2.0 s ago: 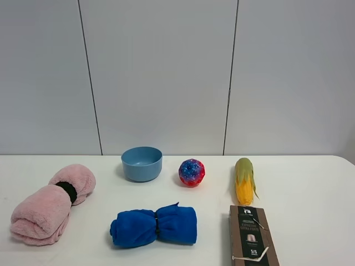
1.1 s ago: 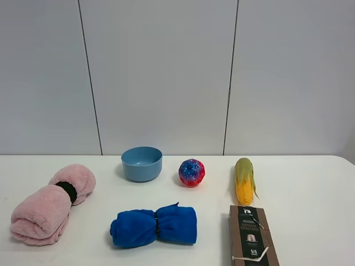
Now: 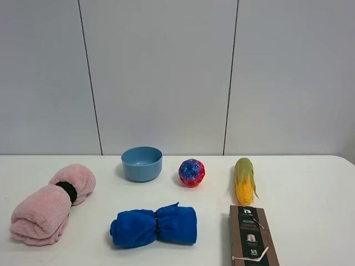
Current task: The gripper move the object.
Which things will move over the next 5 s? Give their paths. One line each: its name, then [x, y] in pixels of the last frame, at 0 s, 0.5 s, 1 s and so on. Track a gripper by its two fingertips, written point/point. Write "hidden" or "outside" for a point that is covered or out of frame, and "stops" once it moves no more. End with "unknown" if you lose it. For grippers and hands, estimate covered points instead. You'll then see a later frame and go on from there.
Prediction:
rolled pink towel with black band: [53, 205] [53, 205] [53, 205] [53, 205] [51, 205] [51, 205] [55, 206] [65, 170] [84, 147] [114, 163] [133, 183]
black robot gripper: outside [2, 100]/[0, 98] [44, 155]/[0, 152] [84, 184]/[38, 181] [87, 202]/[41, 197] [86, 213]/[44, 206] [75, 211]/[56, 206] [82, 182]/[68, 176] [96, 165]/[87, 158] [122, 180]/[115, 174] [140, 199]/[133, 192]

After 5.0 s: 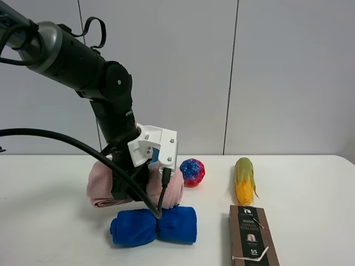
rolled pink towel with black band: [135, 185] [140, 176] [149, 178] [154, 177] [155, 177] [157, 189] stops
black robot gripper: [141, 201]/[135, 193] [145, 193]/[139, 186] [154, 193]/[148, 187] [160, 190]/[154, 185] [161, 191]/[155, 185] [162, 204]/[153, 183] [120, 157]/[100, 142] [71, 102]/[41, 95] [38, 64]/[0, 64] outside outside

